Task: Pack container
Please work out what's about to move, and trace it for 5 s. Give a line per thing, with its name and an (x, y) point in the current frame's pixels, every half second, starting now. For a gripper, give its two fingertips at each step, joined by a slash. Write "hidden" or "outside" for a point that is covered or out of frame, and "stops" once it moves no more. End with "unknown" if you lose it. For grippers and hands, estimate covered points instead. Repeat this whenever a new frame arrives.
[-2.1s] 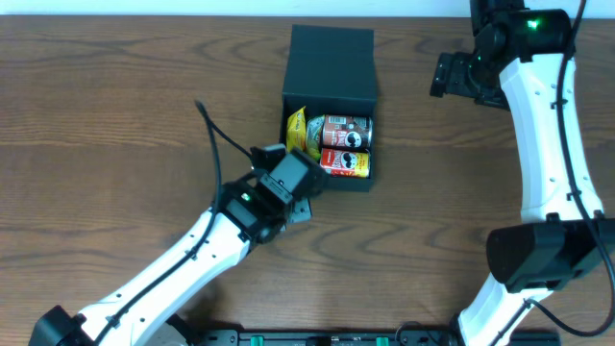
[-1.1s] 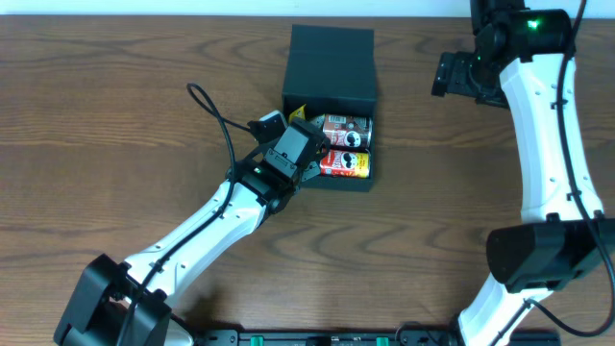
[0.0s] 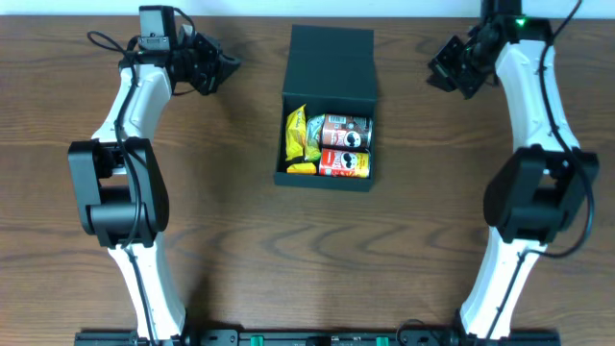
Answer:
dark green box with hinged lid: (328, 110) (328, 110) (328, 110) (328, 110) (327, 111) (327, 109) (326, 106) (325, 102) (327, 97) (328, 86) (328, 81)
small yellow snack packet: (302, 168) (302, 168) (302, 168) (302, 168) (304, 171) (303, 170) (306, 167) (309, 164) (308, 158) (308, 147) (299, 146)
left gripper: (239, 62)/(239, 65) (268, 70)/(268, 73) (280, 74)/(280, 77) (284, 75)/(284, 78) (269, 80)/(269, 83) (275, 75)/(275, 78) (272, 73)/(272, 75) (266, 72)/(266, 75) (280, 66)/(280, 69) (281, 52)/(281, 55) (286, 36)/(286, 39)
right gripper: (429, 83)/(428, 80) (408, 86)/(407, 83) (395, 85)/(394, 82) (375, 90)/(374, 87) (374, 92)/(373, 89) (374, 91)/(373, 88) (372, 84)/(371, 82) (369, 78)/(368, 75) (370, 72)/(369, 69) (370, 58)/(370, 55) (374, 56)/(373, 53)

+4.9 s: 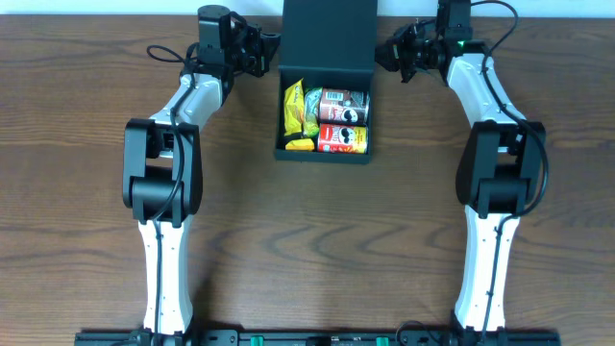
dark green box with hinged lid: (327, 81) (332, 84) (332, 100) (329, 117) stops
left gripper: (284, 37)/(284, 39) (291, 35)/(291, 37) (301, 38)/(301, 41) (291, 24)/(291, 27) (284, 0)/(283, 2) outside outside (209, 29)/(213, 34) (227, 92)/(229, 95) (255, 113)/(255, 115) (274, 125)/(273, 128)
right gripper: (372, 56)/(371, 53) (379, 58)/(378, 55) (359, 46)/(358, 43) (356, 35)/(356, 32) (362, 4)/(362, 1) outside (476, 6)/(480, 0) (465, 65)/(496, 86) (444, 100)/(465, 119) (405, 115)/(411, 119) (381, 123)/(380, 120)

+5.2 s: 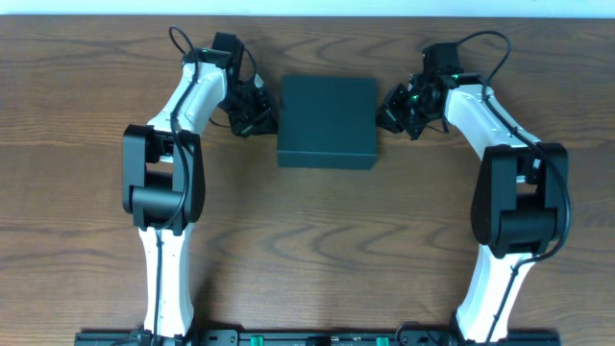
left gripper: (278, 128)/(277, 131) (280, 128)/(279, 131) (282, 129)/(281, 132) (274, 127)/(273, 130) (232, 102)/(230, 105) (176, 51)/(175, 61) (105, 111)/(148, 130) (25, 204)/(132, 221) outside (152, 167)/(207, 161) (164, 191)/(211, 183)
right gripper: (377, 123)/(376, 120) (379, 124)/(378, 121) (380, 124)/(379, 121) (376, 123)/(375, 120) (393, 108)/(393, 105) (459, 69)/(477, 70) (488, 103)/(550, 105) (508, 216)/(598, 206) (472, 240)/(553, 225) (428, 163)/(487, 152) (422, 184)/(470, 183)

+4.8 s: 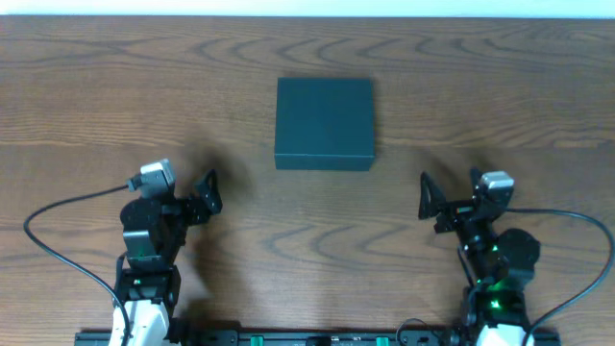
left gripper: (161, 178)/(213, 169) (168, 210)/(206, 203) (172, 223)/(204, 218) (154, 216)/(187, 200) (137, 208)/(171, 186) stops
right gripper: (424, 172)/(475, 169) (419, 202)/(464, 203) (416, 218)/(459, 220) (413, 210)/(460, 203) (407, 203)/(457, 191) (410, 202)/(460, 190) (416, 200)/(466, 190) stops

